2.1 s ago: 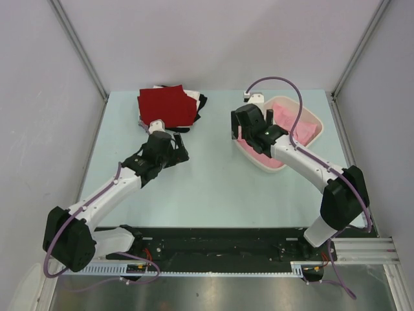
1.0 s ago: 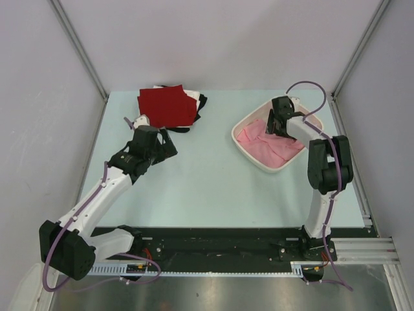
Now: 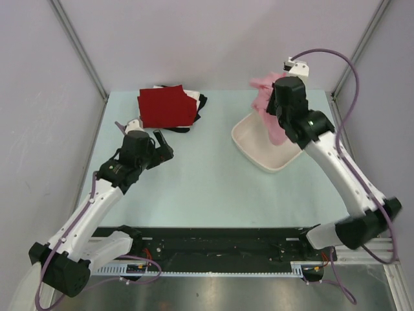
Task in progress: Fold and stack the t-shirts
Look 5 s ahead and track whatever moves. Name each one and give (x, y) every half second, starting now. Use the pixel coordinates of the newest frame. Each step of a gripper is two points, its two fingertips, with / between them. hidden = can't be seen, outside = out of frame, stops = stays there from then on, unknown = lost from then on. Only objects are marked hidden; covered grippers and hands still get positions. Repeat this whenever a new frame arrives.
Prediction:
pink t-shirt: (272, 108) (250, 176) (253, 201) stops
cream plastic basin: (278, 133) (278, 133) (278, 133) (278, 133) (287, 142) (279, 152) (208, 152) (155, 167) (144, 171) (147, 171) (150, 170)
robot's left gripper: (150, 158)/(171, 149) (150, 157)/(170, 148) (183, 158)/(204, 155) (228, 146)/(247, 147) (249, 159)/(262, 160) (245, 160)/(245, 160) (155, 150)/(155, 150) (129, 200)/(129, 200) (132, 214)/(133, 199) (131, 197)/(136, 179) (196, 159)/(213, 152)
robot's right gripper: (276, 99)/(276, 99) (266, 161)/(266, 161) (259, 177)/(285, 178) (268, 173)/(294, 176) (274, 177)/(301, 181) (276, 178)/(302, 182) (267, 176)/(293, 179) (258, 179)/(283, 179) (255, 184)/(280, 182) (248, 185)/(273, 181) (251, 179)/(276, 178)

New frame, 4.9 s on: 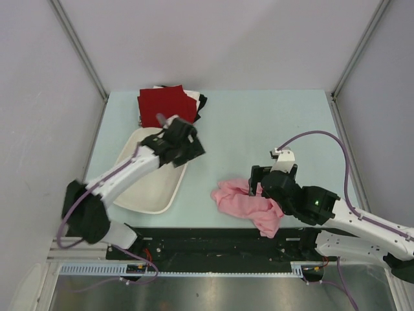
pink t-shirt: (252, 203) (252, 203) (252, 203) (252, 203) (252, 203) (253, 203) (253, 203) (244, 198) (237, 194) (244, 190) (251, 186)
cream plastic basin: (150, 170) (150, 170) (123, 169) (107, 165) (104, 161) stops
robot's left gripper: (187, 160)/(203, 152) (206, 173)/(223, 172) (173, 184)/(189, 178) (146, 183)/(160, 172) (147, 166)/(159, 155) (149, 148)/(163, 137) (158, 175)/(172, 167) (158, 174)/(173, 165) stops
robot's right gripper: (250, 180)/(275, 178) (256, 178)/(281, 178) (247, 182)/(272, 181) (244, 182)/(268, 180) (247, 183)/(272, 181) (243, 193)/(266, 186) (216, 225)/(231, 206) (226, 202)/(226, 202) (211, 125)/(211, 125) (283, 110)/(285, 110) (278, 133)/(310, 132)

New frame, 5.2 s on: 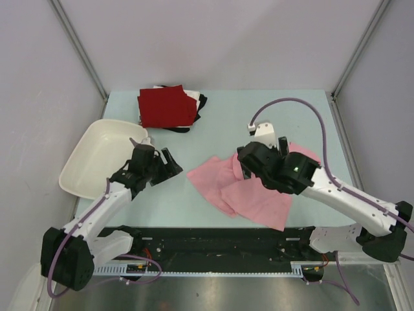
pink t-shirt: (255, 184) (255, 184) (255, 184) (255, 184) (255, 184) (256, 184) (261, 185) (270, 187) (276, 164) (253, 154) (232, 172)
robot's left gripper: (166, 176)/(181, 169) (172, 173)/(186, 166) (171, 175)/(185, 168) (147, 171)/(160, 160) (141, 176)/(154, 163) (142, 177)/(155, 165) (143, 179)/(156, 167) (161, 180)/(174, 172) (178, 180)/(192, 173) (175, 179)/(189, 172) (177, 172)/(191, 165)
robot's right gripper: (251, 165)/(278, 158) (267, 207)/(290, 210) (232, 199)/(254, 197) (184, 186)/(203, 178) (176, 179)/(194, 171) (186, 177)/(194, 173) (200, 186)/(200, 186) (242, 180)/(242, 180) (291, 119)/(291, 119) (204, 85)/(204, 85) (270, 184)/(270, 184)

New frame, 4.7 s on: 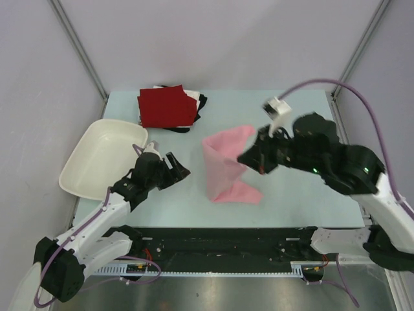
pink t-shirt: (230, 165) (235, 178) (237, 184) (236, 184) (236, 184) (236, 188) (233, 185) (228, 177) (228, 185) stops
robot's left gripper: (175, 178)/(189, 171) (195, 148)/(210, 143) (234, 130)/(249, 128) (228, 147)/(242, 147) (228, 148)/(232, 148) (231, 153)/(231, 153) (194, 112)/(194, 112) (176, 185)/(186, 177) (201, 158)/(216, 151) (215, 191)/(230, 193) (195, 200)/(211, 202)
robot's right gripper: (239, 158)/(239, 158) (274, 206)/(274, 206) (266, 217)/(266, 217) (264, 214)/(264, 214) (267, 213)/(267, 213) (270, 212)/(270, 212) (278, 194)/(278, 194) (297, 177)/(297, 177) (295, 189)/(295, 189) (295, 194)/(295, 194) (296, 195)/(296, 195)

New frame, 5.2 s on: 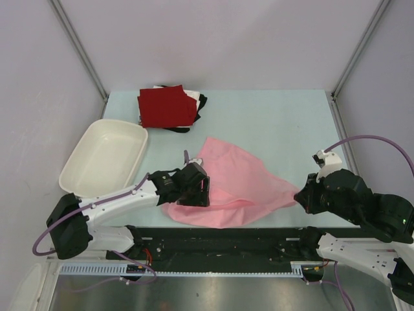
pink t-shirt: (229, 188) (229, 188) (229, 188) (229, 188) (229, 188) (229, 188) (229, 188) (229, 188) (229, 188) (223, 186) (221, 166)
robot's left gripper: (193, 202)/(209, 203) (193, 207)/(207, 207) (192, 202)/(202, 201) (178, 192)/(188, 190) (185, 191)/(196, 189) (185, 203)/(196, 201) (188, 201)/(194, 200) (186, 198)/(191, 197) (190, 197)/(190, 197) (188, 182)/(188, 182) (169, 124)/(169, 124)
robot's right gripper: (296, 196)/(296, 196) (295, 196)/(295, 196) (295, 197)/(295, 197) (295, 198)/(295, 198) (295, 199)/(295, 199) (294, 199)/(294, 199) (294, 199)/(294, 199) (295, 200)/(295, 200) (295, 200)/(295, 200) (292, 194)/(292, 194) (287, 136)/(287, 136)

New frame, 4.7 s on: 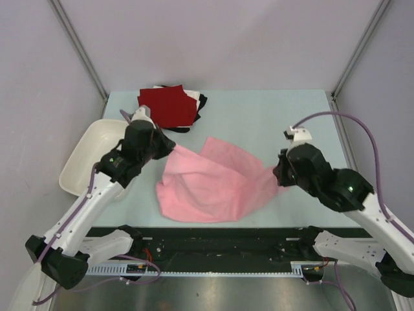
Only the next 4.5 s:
pink t-shirt: (217, 183) (226, 149) (245, 92) (268, 104) (248, 155) (235, 186) (235, 182) (235, 176) (235, 171) (234, 171)
robot's left gripper: (174, 143)/(174, 143) (174, 103)/(174, 103) (152, 31)/(152, 31) (135, 52)/(135, 52) (114, 81)/(114, 81) (156, 111)/(156, 111) (164, 124)/(164, 124) (174, 107)/(174, 107) (170, 106)/(178, 98) (147, 102)/(160, 90)
robot's right gripper: (276, 170)/(276, 170) (309, 104)/(309, 104) (343, 34)/(343, 34) (363, 67)/(363, 67) (398, 93)/(398, 93) (311, 97)/(311, 97) (300, 112)/(300, 112) (296, 109)/(296, 109) (281, 91)/(297, 99) (291, 83)/(311, 91)

